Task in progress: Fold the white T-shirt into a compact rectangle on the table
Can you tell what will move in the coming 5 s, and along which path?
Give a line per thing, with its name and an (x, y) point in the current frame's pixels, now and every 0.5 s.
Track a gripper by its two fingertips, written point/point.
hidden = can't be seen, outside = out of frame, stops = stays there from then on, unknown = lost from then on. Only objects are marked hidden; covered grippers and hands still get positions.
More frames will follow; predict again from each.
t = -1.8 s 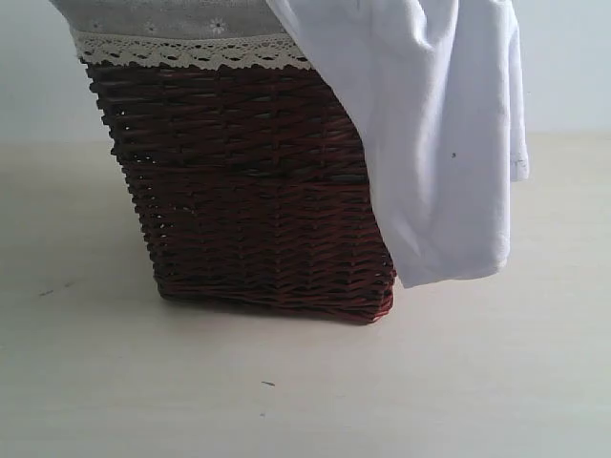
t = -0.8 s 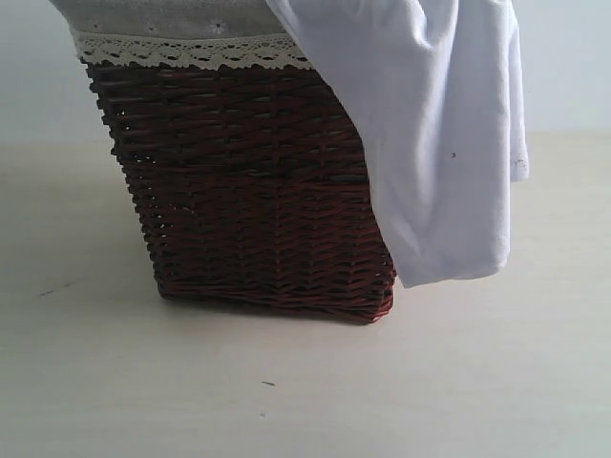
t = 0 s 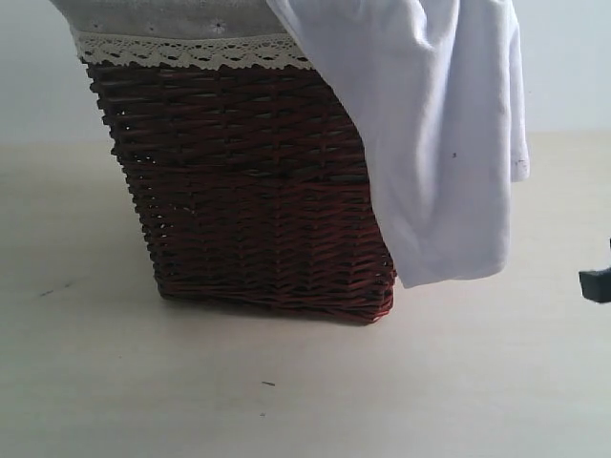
white T-shirt: (425, 119) (425, 119) (423, 115) (422, 111) hidden hidden (453, 162) (502, 114) (515, 158) (511, 210) (505, 228)
brown wicker basket: (263, 148) (263, 148) (263, 148) (264, 148) (269, 150) (277, 154) (295, 170) (302, 175) (302, 174) (302, 175) (308, 166)
robot's right gripper: outside (533, 133)/(543, 105) (475, 72)/(507, 39) (506, 34)/(507, 33) outside outside outside outside outside outside outside

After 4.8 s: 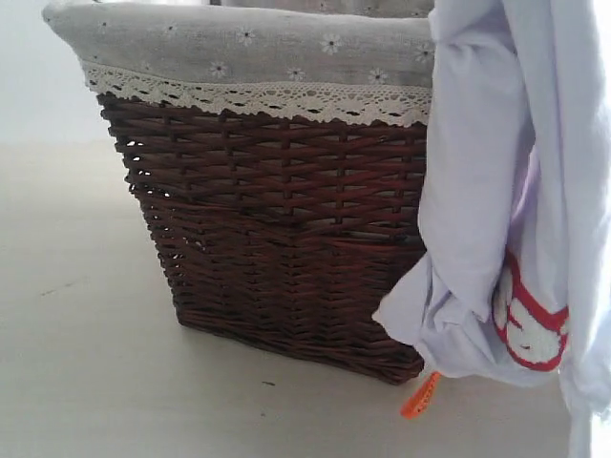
white T-shirt: (520, 210) (483, 256) (445, 301) (425, 286) (363, 295) (267, 258) (62, 224) (243, 243) (334, 329) (348, 353) (339, 367)
brown wicker basket: (302, 177) (318, 151) (335, 125) (342, 114) stops
robot's right gripper: outside (363, 109)/(363, 106) (406, 74)/(407, 72) (383, 2)/(384, 0) (332, 70)/(332, 67) outside outside (461, 119)/(461, 117) (596, 217)/(595, 215) outside outside/(598, 283)

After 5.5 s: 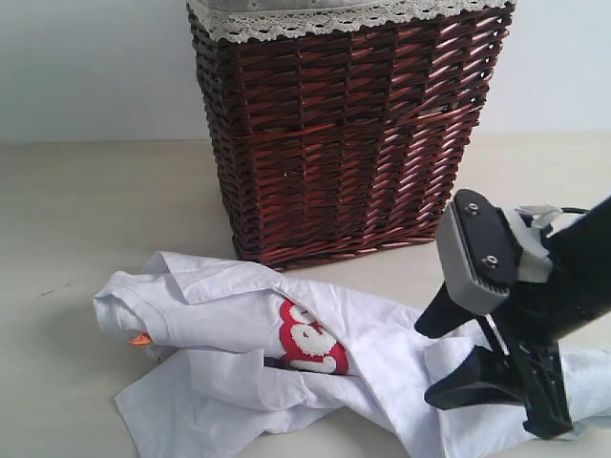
white T-shirt: (339, 367) (342, 367) (362, 345) (382, 320) (372, 326) (359, 340) (360, 352) (362, 363) stops
brown wicker basket: (342, 114) (342, 114) (342, 114) (342, 114) (342, 114) (342, 114) (342, 114) (342, 114) (341, 114) (340, 112) (327, 103)
robot's right gripper: (431, 409)/(420, 336) (459, 372)/(453, 352) (465, 212)/(466, 210) (579, 129)/(580, 127) (556, 148)/(597, 125) (504, 272)/(505, 266) (459, 335)/(459, 330) (469, 392)/(469, 388) (436, 255)/(436, 250) (370, 191)/(372, 188) (343, 131)/(346, 129)

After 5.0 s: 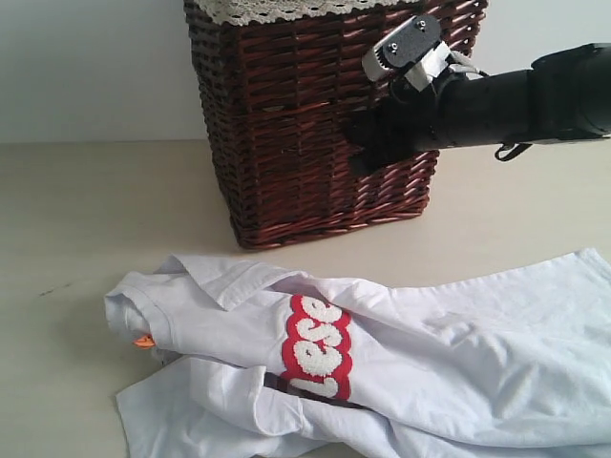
white T-shirt: (363, 363) (363, 363) (363, 363) (363, 363) (363, 363) (372, 339) (372, 337) (372, 337) (368, 340) (363, 343) (353, 340)
brown wicker basket: (327, 103) (309, 97) (308, 100) (315, 98) stops
robot's right gripper: (343, 131)/(346, 129) (313, 115)/(316, 113) (334, 113)/(335, 109) (565, 314)/(563, 309) (537, 323)/(538, 319) (541, 245)/(543, 242) (549, 250)/(550, 245) (535, 444)/(517, 387) (528, 453)/(517, 408) (512, 396)/(512, 394) (522, 302)/(523, 291)

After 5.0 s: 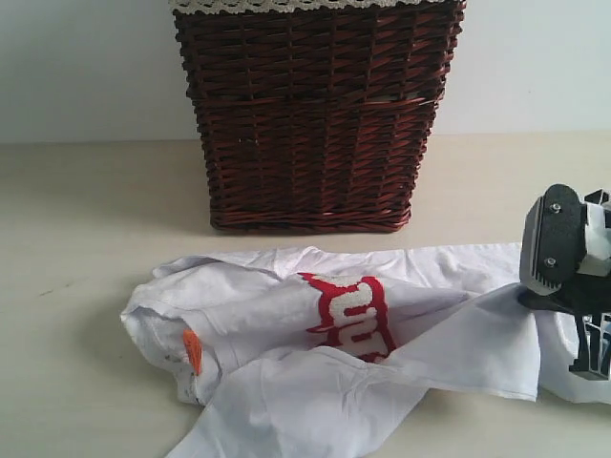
white T-shirt: (353, 340) (353, 340) (353, 339) (353, 338) (359, 336) (369, 335) (370, 336) (370, 336) (366, 337) (359, 339) (348, 339)
robot's right gripper: (522, 302)/(523, 291) (491, 375)/(484, 307) (515, 421)/(526, 366) (507, 379)/(507, 378) (502, 309)/(503, 308) (558, 254)/(559, 253) (521, 268)/(563, 238) (439, 389)/(441, 352) (412, 386)/(413, 385) (319, 453)/(319, 452) (312, 455)/(312, 402)

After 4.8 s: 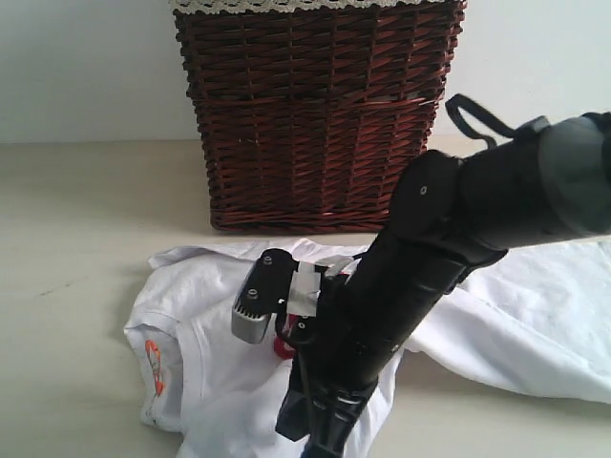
white T-shirt: (348, 339) (348, 339) (348, 339) (348, 339) (348, 339) (348, 339) (349, 339) (344, 338) (319, 336) (316, 336) (313, 336)
robot's right gripper: (279, 434)/(279, 430) (425, 405)/(407, 326) (561, 454)/(556, 388) (533, 412)/(534, 396) (540, 395)/(542, 372) (561, 452)/(570, 394) (572, 421)/(579, 401) (603, 396)/(603, 394) (559, 264)/(560, 263) (487, 262)/(507, 237) (503, 243)/(536, 215)

